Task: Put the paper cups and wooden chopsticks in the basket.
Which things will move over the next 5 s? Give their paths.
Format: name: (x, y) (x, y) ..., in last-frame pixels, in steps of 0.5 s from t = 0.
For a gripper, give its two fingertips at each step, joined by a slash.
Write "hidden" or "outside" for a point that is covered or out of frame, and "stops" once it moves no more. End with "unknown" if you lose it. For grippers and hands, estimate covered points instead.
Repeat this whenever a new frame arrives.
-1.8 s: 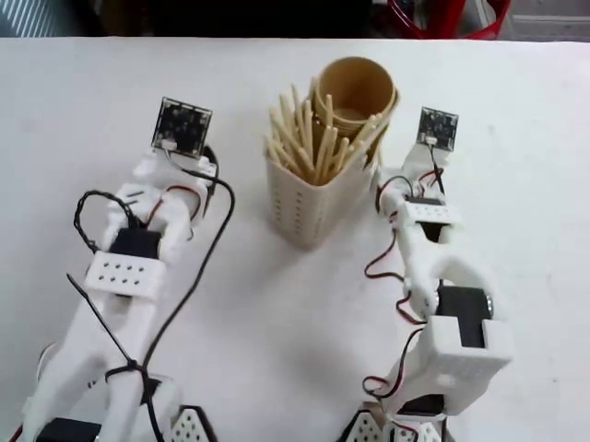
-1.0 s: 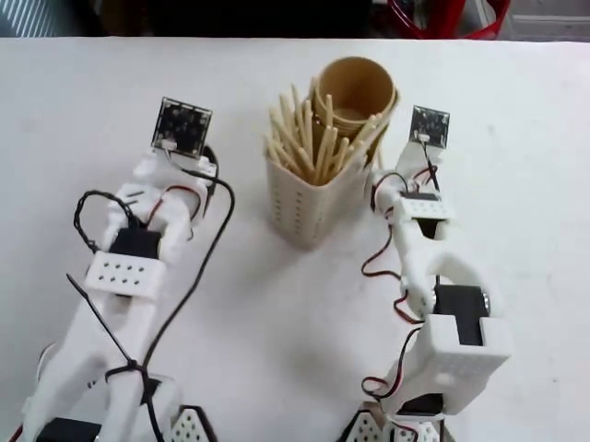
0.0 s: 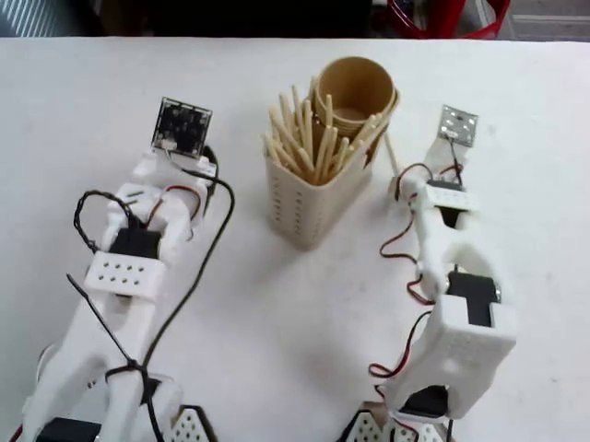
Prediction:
wooden chopstick: (394, 163) (404, 161) (407, 161) stops
beige perforated basket: (324, 177) (324, 177) (325, 176) (332, 173) (341, 172) (334, 179) stops
stack of brown paper cups: (353, 105) (353, 105) (354, 104) (361, 99) (375, 99) (362, 105) stops
right gripper: (398, 189)/(408, 190) (452, 206)/(468, 205) (407, 181)/(425, 176) (394, 161)/(412, 155) (406, 162)/(425, 156) (409, 162)/(428, 158) (418, 169)/(436, 165) (407, 191)/(425, 187) (409, 200)/(426, 197) (429, 208)/(444, 207) (444, 211)/(460, 211)

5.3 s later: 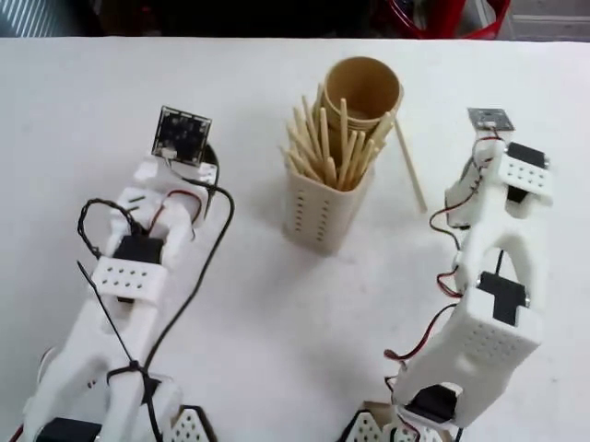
wooden chopstick: (409, 161) (409, 161) (409, 161) (409, 161) (409, 161) (409, 161) (437, 160) (507, 157) (529, 223) (535, 237) (538, 237)
right gripper: (449, 210)/(465, 210) (408, 193)/(427, 190) (400, 199)/(419, 195) (404, 191)/(423, 187) (408, 183)/(427, 179) (412, 189)/(425, 186) (443, 196)/(450, 195) (513, 202)/(520, 201) (529, 271)/(538, 271) (529, 282)/(547, 283) (517, 252)/(535, 253)

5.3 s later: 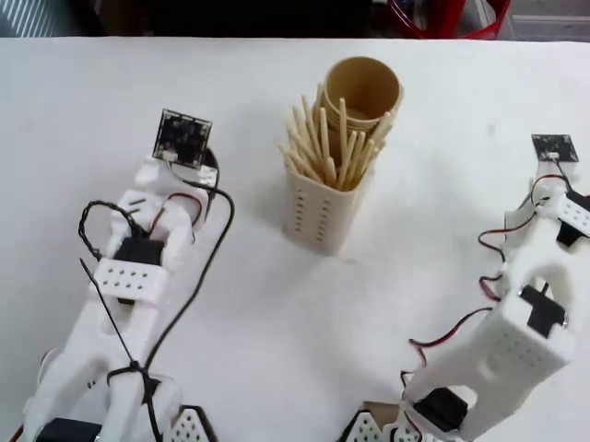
wooden chopstick: (540, 237) (539, 237) (521, 149) (502, 62) (432, 36) (350, 25) (324, 20) (321, 17) (324, 100) (327, 158) (326, 158)
left gripper: (200, 146)/(206, 147) (200, 146)/(206, 147) (200, 146)/(206, 147) (200, 146)/(206, 147) (200, 146)/(206, 147) (200, 146)/(206, 147) (200, 146)/(206, 147) (200, 145)/(206, 146) (200, 145)/(206, 146) (191, 136)/(196, 137) (179, 171)/(184, 172)
right gripper: (510, 234)/(528, 235) (536, 250)/(544, 251) (508, 182)/(517, 184) (479, 114)/(490, 116) (413, 90)/(425, 92) (339, 78)/(350, 79) (314, 74)/(324, 73) (312, 70)/(322, 69) (325, 69)/(347, 64) (371, 137)/(387, 134) (397, 212)/(404, 211)

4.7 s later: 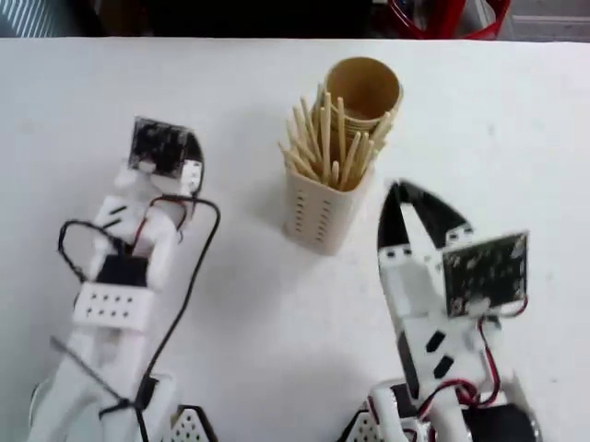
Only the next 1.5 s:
left gripper: (184, 130)/(190, 131) (175, 198)/(180, 199) (165, 267)/(171, 268) (168, 289)/(174, 290)
right gripper: (395, 182)/(402, 181) (399, 231)/(405, 230) (402, 280)/(407, 279) (402, 281)/(407, 280)

